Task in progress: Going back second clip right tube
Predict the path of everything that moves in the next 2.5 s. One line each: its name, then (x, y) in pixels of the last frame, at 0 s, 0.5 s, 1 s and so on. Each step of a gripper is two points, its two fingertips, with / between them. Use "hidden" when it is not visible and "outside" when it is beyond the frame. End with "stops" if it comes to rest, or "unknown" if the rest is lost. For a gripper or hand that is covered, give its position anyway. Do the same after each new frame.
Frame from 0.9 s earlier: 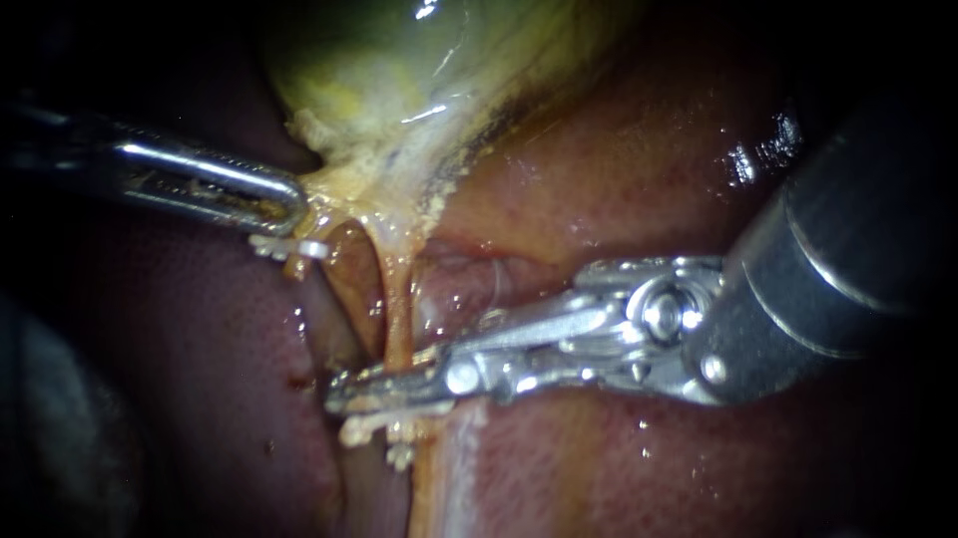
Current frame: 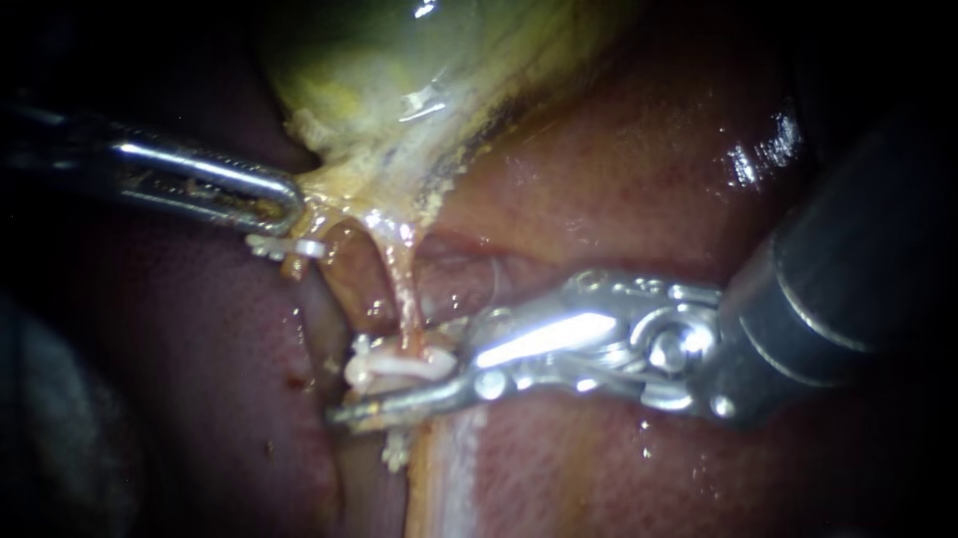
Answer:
white surgical clip: (397, 365) (408, 376) (432, 383) (414, 372) (425, 375) (443, 383)
green gallbladder with tubes: (437, 94) (437, 94) (437, 94) (437, 94) (444, 102) (455, 117)
left gripper: (302, 199)/(295, 223) (301, 199)/(293, 223) (299, 199)/(292, 223) (298, 199)/(291, 223) (321, 207)/(311, 233) (364, 223)/(352, 248)
right gripper: (358, 344)/(331, 420) (389, 303)/(374, 389) (468, 290)/(460, 392) (554, 256)/(552, 367) (576, 254)/(577, 369) (579, 256)/(579, 372)

